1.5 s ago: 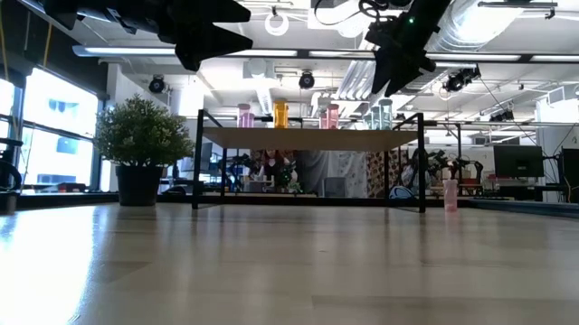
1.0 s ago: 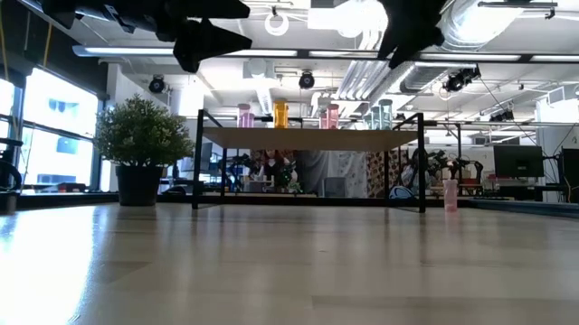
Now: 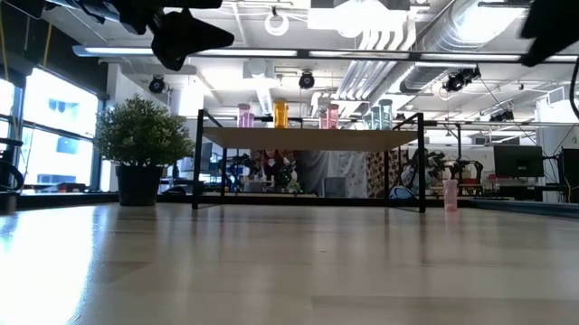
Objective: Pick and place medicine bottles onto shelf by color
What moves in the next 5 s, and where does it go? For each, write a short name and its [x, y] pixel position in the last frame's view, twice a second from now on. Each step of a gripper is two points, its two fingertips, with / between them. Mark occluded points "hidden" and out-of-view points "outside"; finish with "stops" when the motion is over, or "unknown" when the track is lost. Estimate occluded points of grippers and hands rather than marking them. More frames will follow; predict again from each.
robot's left gripper: [234, 41]/[224, 8] [228, 33]/outside [223, 29]/outside [226, 32]/outside [226, 33]/outside [226, 33]/outside [226, 31]/outside [226, 31]/outside [226, 31]/outside [226, 31]/outside [228, 33]/outside
robot's right gripper: [521, 42]/[524, 66] outside outside outside outside outside outside outside outside outside outside

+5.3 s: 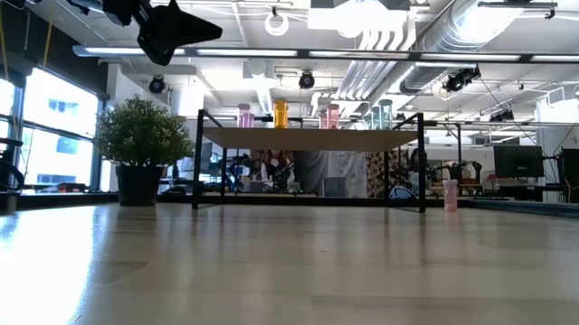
purple medicine bottle: hidden hidden [473, 3] [386, 1] [325, 1] [309, 9] [299, 14] [297, 14] [295, 14] [296, 16] [297, 18]
robot's left gripper: [223, 33]/outside [216, 32]/outside [214, 31]/outside [236, 29]/outside [268, 19]/outside [301, 26]/outside [304, 39]/outside [306, 45]/[299, 7] [306, 36]/[298, 3] [305, 30]/[299, 9] [303, 25]/[299, 10]
robot's right gripper: outside outside outside outside outside outside outside/[296, 3] outside/[289, 4] outside/[288, 4] outside/[288, 9] outside/[288, 13]

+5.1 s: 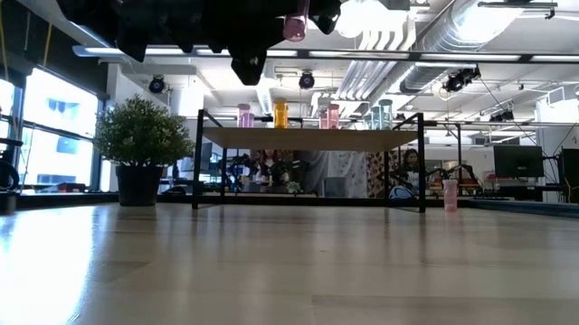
purple medicine bottle: [297, 18] [297, 18] [297, 17] [285, 23] [271, 31] [256, 38] [227, 71] [232, 84] [237, 96] [238, 103] [239, 103]
robot's left gripper: [303, 25]/[299, 11] [303, 25]/[299, 11] [303, 25]/[299, 11] [304, 30]/[301, 17] [303, 39]/[303, 29] [261, 49]/[263, 42] [229, 79]/[234, 75] [233, 92]/[237, 88] [237, 102]/[242, 100] [238, 109]/[243, 107] [238, 107]/[244, 105]
robot's right gripper: outside/[288, 13] outside/[287, 14] outside/[283, 21] outside outside outside outside outside [352, 22]/[355, 28] [356, 32]/[360, 38] [355, 32]/[360, 38]

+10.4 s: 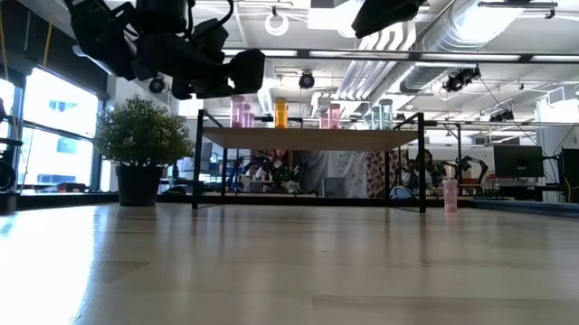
robot's left gripper: [237, 91]/[256, 89] [237, 71]/[256, 68] [234, 25]/[251, 20] [225, 16]/[237, 8] [212, 5]/outside outside outside outside outside outside outside
robot's right gripper: [354, 28]/[358, 36] [354, 28]/[358, 36] [367, 42]/[371, 50] [406, 74]/[413, 74] [437, 78]/[446, 71] [458, 113]/[470, 102] [460, 126]/[474, 115] [462, 125]/[474, 116] [462, 104]/[476, 100] [452, 104]/[467, 102] [457, 114]/[472, 114]

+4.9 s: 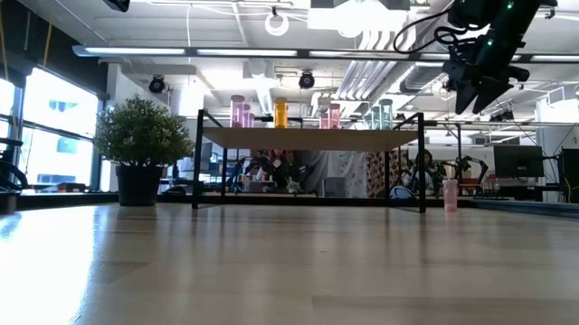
robot's right gripper: [456, 113]/[472, 113] [469, 143]/[486, 142] [453, 137]/[474, 141] [449, 153]/[472, 160] [444, 165]/[466, 172] [439, 173]/[461, 179] [438, 186]/[460, 190] [441, 189]/[459, 192] [444, 189]/[456, 191] [444, 189]/[456, 191] [446, 176]/[458, 178]

